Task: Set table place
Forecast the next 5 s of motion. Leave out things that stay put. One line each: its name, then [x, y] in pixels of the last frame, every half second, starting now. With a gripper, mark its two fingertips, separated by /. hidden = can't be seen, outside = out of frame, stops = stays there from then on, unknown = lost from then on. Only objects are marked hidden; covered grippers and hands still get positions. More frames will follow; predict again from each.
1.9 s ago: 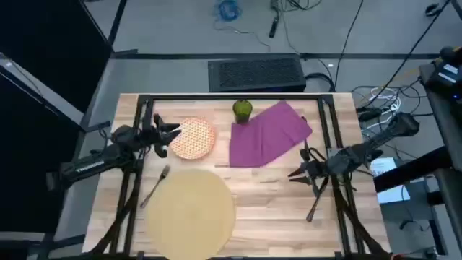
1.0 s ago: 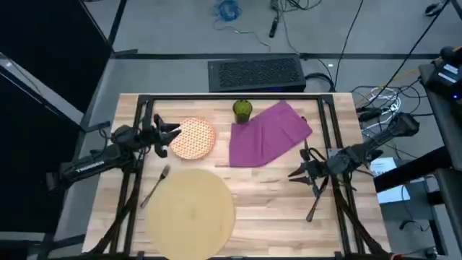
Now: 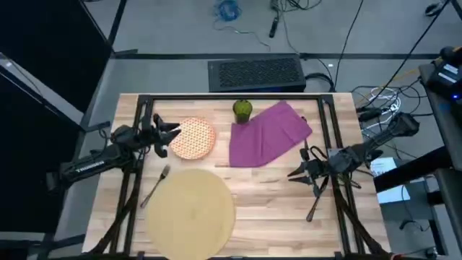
round tan placemat: [191, 215] [191, 215] [191, 215] [191, 215] [191, 215] [198, 215] [207, 214] [229, 209] stops
left gripper: [180, 123]/[181, 130] [152, 100]/[155, 105] [172, 81]/[177, 88] [163, 93]/[168, 99] [155, 106]/[159, 110] [155, 110]/[159, 115] [157, 112]/[161, 117] [160, 114]/[164, 120] [167, 123]/[170, 129] [175, 124]/[177, 128] [175, 117]/[179, 120]
right gripper: [288, 180]/[287, 176] [305, 149]/[305, 142] [279, 100]/[282, 92] [248, 138]/[251, 132] [218, 177]/[221, 172] [221, 187]/[222, 183] [231, 191]/[231, 188] [253, 186]/[253, 182] [256, 171]/[254, 164] [235, 153]/[234, 147] [204, 153]/[205, 148]

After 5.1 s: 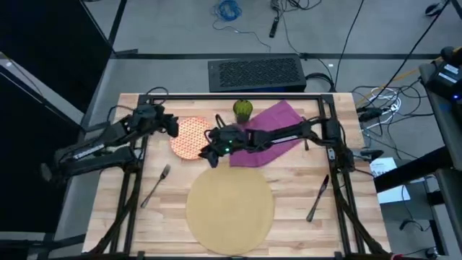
orange patterned plate: [192, 138] [192, 138] [193, 138] [202, 142] [215, 149] stops
left gripper: [174, 116]/[178, 118] [173, 121]/[175, 126] [172, 128]/[173, 132] [181, 134]/[182, 138] [195, 134]/[194, 138] [188, 114]/[189, 116] [188, 114]/[190, 116] [189, 119]/[190, 122] [191, 129]/[191, 133] [193, 138]/[192, 142] [195, 142]/[194, 145]
right gripper: [199, 156]/[201, 151] [211, 144]/[210, 141] [220, 133]/[220, 130] [224, 134]/[223, 130] [238, 152]/[238, 147] [240, 151]/[242, 147] [237, 155]/[237, 150] [236, 156]/[235, 151] stops

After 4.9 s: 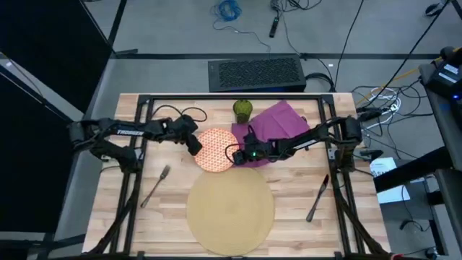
orange patterned plate: [216, 149] [213, 152] [214, 152] [214, 153] [221, 169] [228, 189] [236, 209] [234, 208] [231, 210] [230, 210] [233, 208]
left gripper: [195, 142]/[194, 145] [196, 143]/[196, 147] [198, 140]/[197, 144] [200, 136]/[199, 141] [198, 131]/[197, 135] [194, 125]/[195, 129] [191, 118]/[192, 122] stops
right gripper: [234, 158]/[233, 152] [232, 157]/[231, 153] [230, 156]/[229, 152] [228, 155]/[228, 152] [234, 167]/[234, 165] [242, 183]/[242, 181] [250, 199]/[250, 197] [248, 199]/[248, 197] [244, 201]/[245, 199] [243, 203]/[243, 200] [247, 200]/[247, 196]

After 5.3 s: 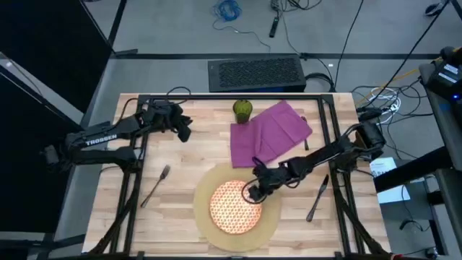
purple cloth napkin: [267, 136] [267, 136] [267, 136] [267, 136] [267, 136] [267, 136] [265, 136] [259, 138] [255, 139] stops
left gripper: [191, 117]/[193, 121] [201, 122]/[203, 125] [211, 126]/[213, 130] [221, 131]/[223, 135] [230, 133]/[231, 140] [234, 137]/[235, 142] [229, 143]/[229, 146] [215, 147]/[215, 149] [210, 143]/[211, 147] [218, 135]/[220, 143] [222, 132]/[224, 141]
right gripper: [250, 198]/[249, 193] [257, 178]/[256, 171] [265, 157]/[263, 150] [271, 140]/[269, 133] [271, 138]/[269, 131] [271, 136]/[268, 131] [270, 137]/[268, 131] [270, 138]/[267, 132] [274, 140]/[271, 134] [282, 144]/[281, 137] [290, 140]/[289, 133]

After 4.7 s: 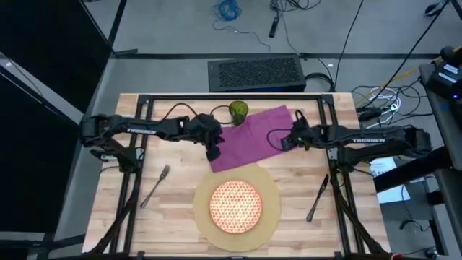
purple cloth napkin: [255, 139] [255, 139] [255, 139] [255, 139] [255, 140] [255, 142] [257, 147] [256, 150] [251, 151] [244, 151] [237, 150]
left gripper: [222, 132]/[224, 141] [221, 132]/[224, 140] [218, 129]/[222, 137] [214, 127]/[218, 133] [212, 125]/[216, 130] [210, 122]/[215, 128] [205, 118]/[210, 122] [201, 114]/[206, 118] [200, 112]/[205, 116] [200, 111]/[204, 114] [199, 110]/[204, 113]
right gripper: [286, 146]/[284, 139] [292, 137]/[290, 130] [292, 133]/[291, 127] [293, 132]/[293, 128] [294, 135]/[293, 132] [295, 139]/[294, 136] [300, 150]/[299, 147] [297, 155]/[296, 153] [279, 153]/[279, 150] [256, 148]/[255, 146] [233, 144]/[232, 141]

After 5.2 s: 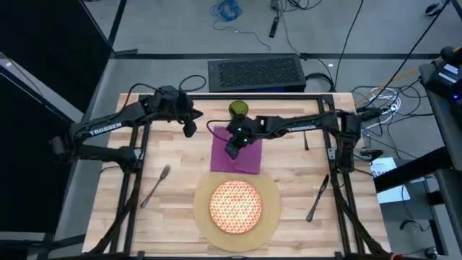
right gripper: [229, 146]/[228, 143] [226, 148]/[225, 145] [237, 144]/[234, 140] [240, 142]/[236, 137] [236, 141]/[233, 137] [228, 138]/[226, 135] [240, 146]/[239, 141] [258, 158]/[257, 151] [260, 159]/[258, 153] [256, 160]/[255, 153] [254, 160]/[253, 155]

